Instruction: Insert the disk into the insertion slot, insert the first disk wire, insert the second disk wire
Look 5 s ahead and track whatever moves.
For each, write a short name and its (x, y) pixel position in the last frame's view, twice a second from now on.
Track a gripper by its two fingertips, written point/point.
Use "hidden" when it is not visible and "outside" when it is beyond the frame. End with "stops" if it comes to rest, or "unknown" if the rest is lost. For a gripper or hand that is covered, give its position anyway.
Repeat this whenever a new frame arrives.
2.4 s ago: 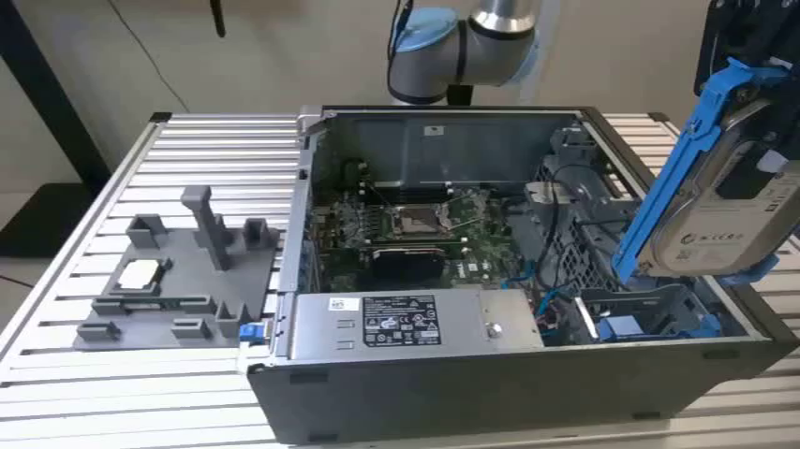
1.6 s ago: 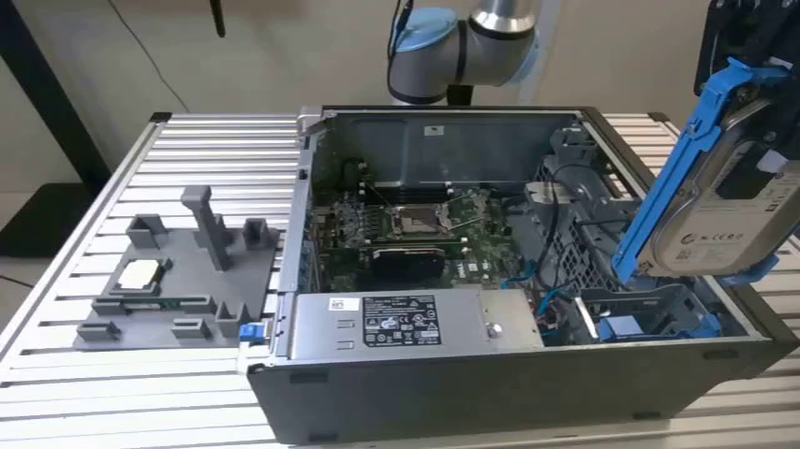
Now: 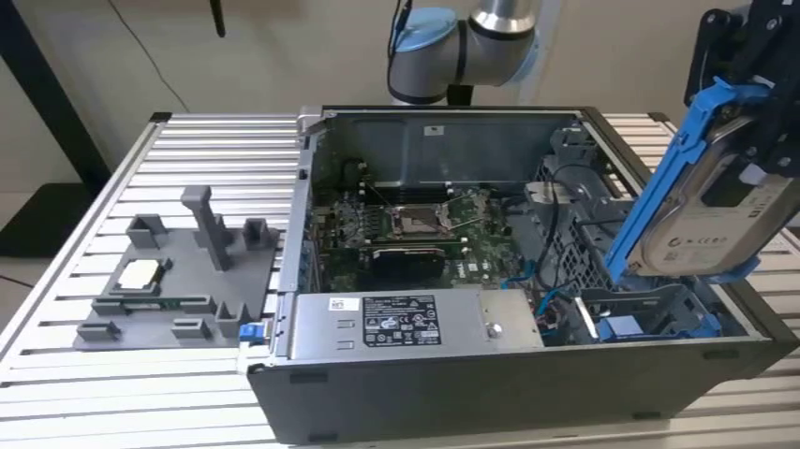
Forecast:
hard disk in blue caddy: (716, 191) (713, 196) (708, 203) (703, 212) (697, 220) (693, 227) (690, 233) (686, 239) (681, 245) (676, 251) (671, 257)
gripper: (694, 181)/(715, 201) (691, 184)/(712, 205) (688, 193)/(708, 214) (683, 200)/(702, 221) (678, 208)/(697, 229) (675, 214)/(694, 235) (673, 220)/(692, 241) (670, 225)/(688, 246) (664, 228)/(680, 249) (660, 234)/(676, 255) (655, 241)/(671, 262)

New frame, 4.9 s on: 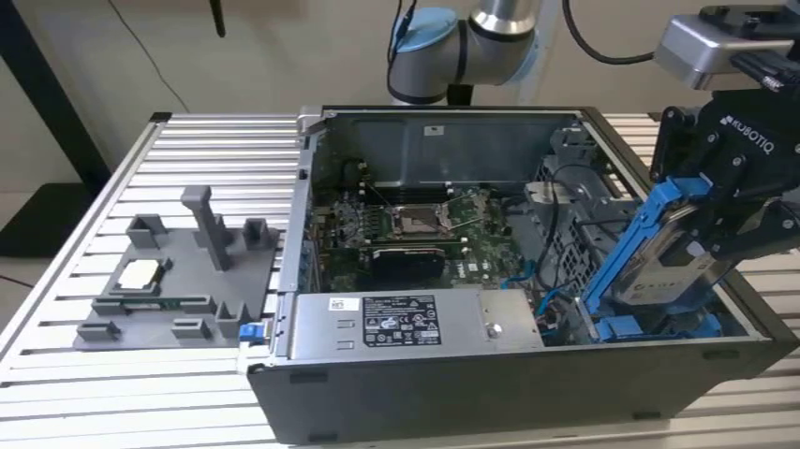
hard disk in blue caddy: (671, 256) (668, 263) (664, 268) (661, 272) (639, 310) (622, 339) stops
gripper: (656, 240)/(672, 261) (652, 246)/(667, 267) (649, 253)/(663, 274) (648, 255)/(662, 276) (648, 254)/(663, 276) (652, 238)/(673, 265) (645, 226)/(664, 253) (637, 213)/(654, 239) (632, 207)/(648, 233) stops

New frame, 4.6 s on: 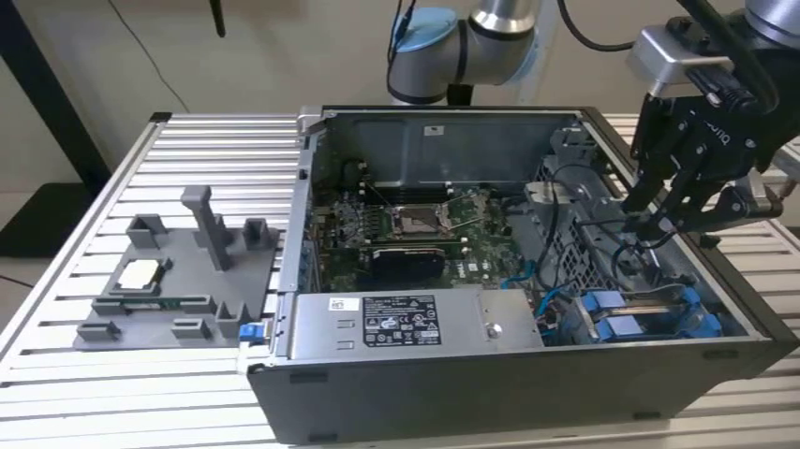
black disk cable: (618, 237) (618, 238) (619, 239) (619, 241) (620, 242) (621, 244) (622, 246) (623, 248) (624, 250) stops
gripper: (632, 209)/(648, 235) (631, 211)/(644, 233) (636, 220)/(640, 228) (642, 232)/(647, 240) (647, 240)/(652, 248) (656, 246)/(661, 254) (660, 253)/(665, 261) (663, 261)/(668, 269) (662, 268)/(667, 276) (662, 273)/(668, 281) (663, 276)/(668, 285)

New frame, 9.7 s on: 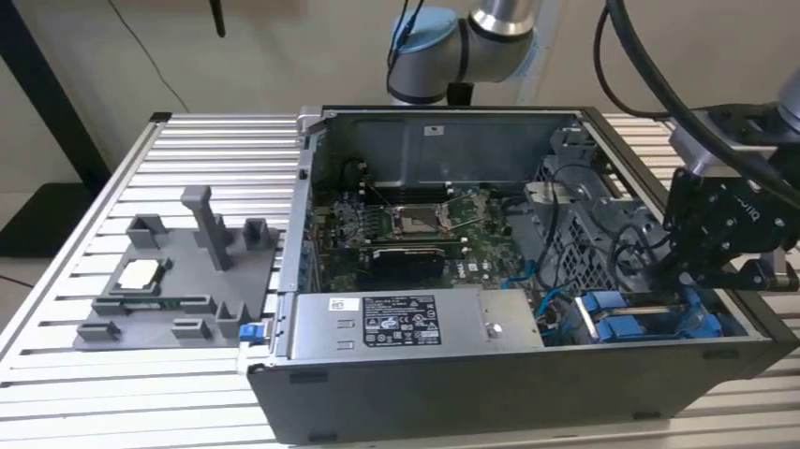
gripper: (663, 278)/(668, 286) (665, 279)/(669, 287) (666, 279)/(670, 287) (665, 281)/(670, 289) (665, 283)/(669, 291) (663, 285)/(667, 293) (661, 287)/(665, 296) (669, 270)/(678, 285) (678, 256)/(687, 271) (681, 249)/(690, 263) (681, 248)/(690, 263)

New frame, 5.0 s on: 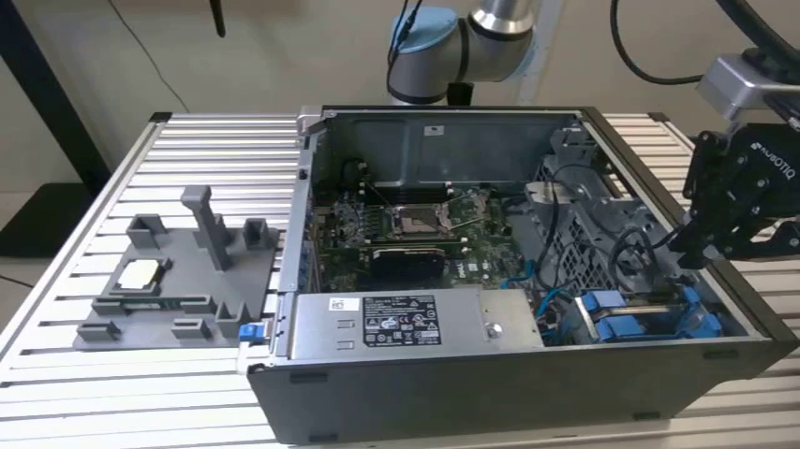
gripper: (681, 248)/(690, 263) (684, 247)/(693, 261) (688, 243)/(697, 257) (696, 240)/(706, 255) (705, 235)/(714, 249) (708, 232)/(717, 246) (705, 227)/(713, 242) (704, 220)/(712, 235) (705, 223)/(713, 237) (702, 222)/(710, 237) (700, 218)/(704, 225)

